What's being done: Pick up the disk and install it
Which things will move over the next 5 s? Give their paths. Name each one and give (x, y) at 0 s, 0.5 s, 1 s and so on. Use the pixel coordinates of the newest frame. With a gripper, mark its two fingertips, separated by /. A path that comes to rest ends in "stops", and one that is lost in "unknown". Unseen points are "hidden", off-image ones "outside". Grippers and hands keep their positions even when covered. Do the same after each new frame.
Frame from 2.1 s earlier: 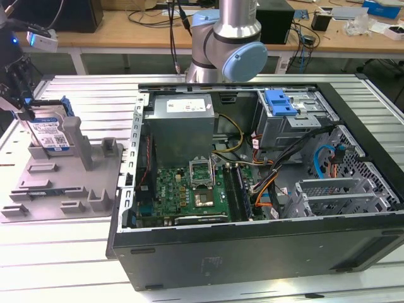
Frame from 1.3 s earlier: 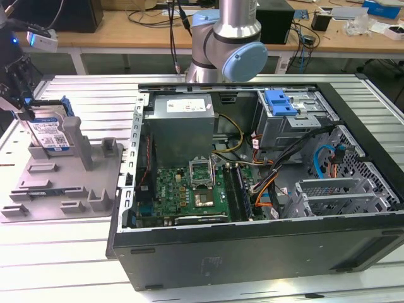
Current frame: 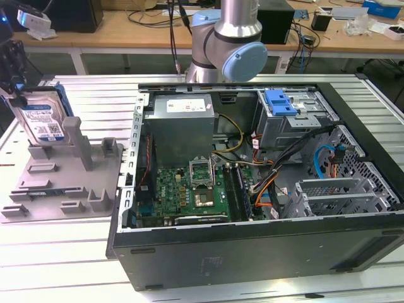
hard disk in blue caddy: (42, 117) (39, 113) (37, 107) (35, 102) (30, 91) (26, 82) (21, 73) (16, 63) (11, 53) (6, 43) (6, 43)
gripper: (30, 101)/(25, 110) (27, 96)/(22, 104) (24, 91)/(19, 99) (20, 83)/(14, 92) (14, 74)/(8, 82) (8, 63)/(2, 71) (2, 53)/outside outside outside outside outside

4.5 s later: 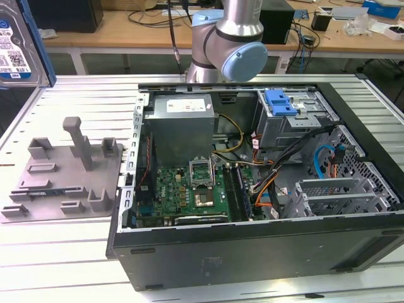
hard disk in blue caddy: (6, 43) (6, 43) (8, 44) (20, 49) (32, 53) (44, 57) (57, 61) (70, 66) (85, 70) (99, 74) (114, 78)
gripper: outside outside outside outside (11, 30)/(3, 37) (23, 34)/(16, 42) (35, 37)/(28, 46) (53, 43)/(47, 51) (68, 46)/(63, 55) (82, 50)/(78, 60) (97, 54)/(94, 64)

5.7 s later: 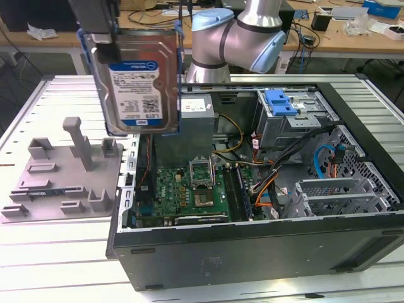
hard disk in blue caddy: (135, 83) (155, 86) (175, 89) (203, 93) (234, 97) (251, 99) (263, 100) stops
gripper: (121, 59)/(119, 70) (138, 62)/(136, 73) (157, 64)/(157, 75) (184, 67)/(186, 79) (219, 71)/(222, 83) (237, 73)/(242, 85) (246, 74)/(251, 86) stops

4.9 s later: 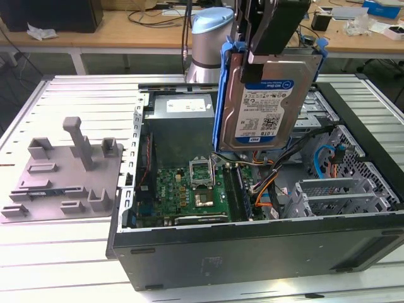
hard disk in blue caddy: (264, 102) (270, 104) (277, 107) (285, 109) (295, 111) (304, 113) (314, 115) (323, 118) (332, 120) (342, 123) (352, 125)
gripper: (247, 75)/(252, 87) (250, 77)/(256, 90) (259, 78)/(265, 92) (270, 80)/(277, 93) (279, 81)/(286, 95) (290, 84)/(298, 98) (297, 87)/(306, 101) (305, 89)/(314, 104) (316, 92)/(326, 107) (325, 95)/(335, 110) (334, 97)/(345, 112)

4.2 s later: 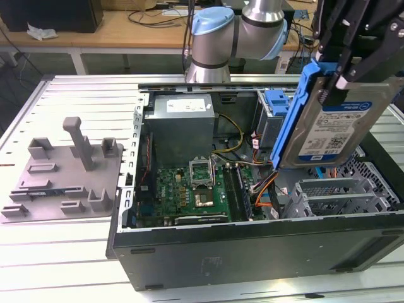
hard disk in blue caddy: (336, 121) (346, 124) (356, 126) (365, 128) (370, 129) (375, 130) (376, 131) (376, 132) (375, 133) stops
gripper: (319, 93)/(329, 108) (328, 95)/(339, 111) (339, 98)/(350, 113) (347, 99)/(358, 114) (353, 100)/(365, 115) (358, 100)/(369, 116) (358, 102)/(370, 117) (358, 104)/(369, 119) (357, 105)/(369, 120) (357, 106)/(368, 122) (357, 109)/(368, 124)

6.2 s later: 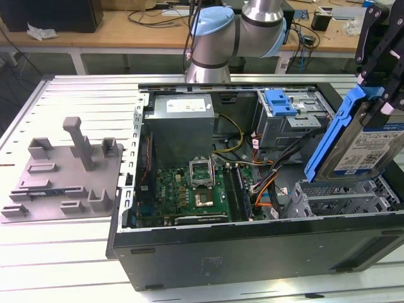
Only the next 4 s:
gripper: (356, 112)/(368, 127) (356, 113)/(368, 128) (356, 114)/(368, 129) (355, 114)/(366, 129) (353, 115)/(364, 130) (352, 115)/(363, 130) stops

